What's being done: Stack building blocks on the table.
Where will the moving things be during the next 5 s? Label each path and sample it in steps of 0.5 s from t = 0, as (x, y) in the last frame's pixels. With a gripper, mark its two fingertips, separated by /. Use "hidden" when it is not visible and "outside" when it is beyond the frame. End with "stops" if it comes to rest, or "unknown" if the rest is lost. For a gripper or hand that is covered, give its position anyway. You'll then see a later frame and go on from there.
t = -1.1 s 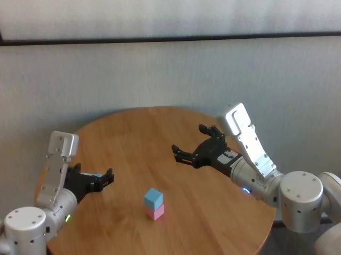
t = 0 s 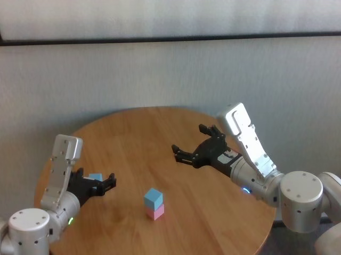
light blue cube: (96, 181) (96, 181) (96, 181) (96, 181) (96, 181) (96, 181) (96, 181) (96, 181) (97, 179) (104, 167) (135, 170)
robot's left gripper: (81, 168)/(110, 174) (82, 170)/(110, 176) (82, 170)/(110, 176) (81, 171)/(109, 176) (79, 172)/(108, 178) (79, 173)/(107, 178) (81, 173)/(106, 177) (85, 174)/(102, 177) (89, 172)/(100, 174) (97, 158)/(108, 162) (133, 157)/(143, 164)

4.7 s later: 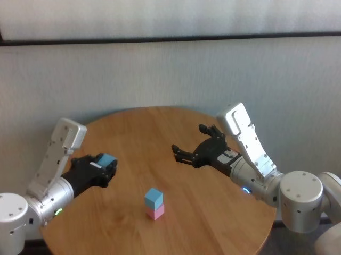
light blue cube: (107, 163) (153, 175) (152, 187) (154, 190) stops
robot's left gripper: (110, 154)/(120, 160) (145, 163)/(155, 171) (153, 176)/(162, 185) (154, 179)/(163, 188) (154, 179)/(163, 188) (154, 178)/(162, 186) (153, 176)/(161, 185) (152, 176)/(162, 185) (151, 173)/(166, 188) (147, 162)/(169, 182) (125, 138)/(152, 154)

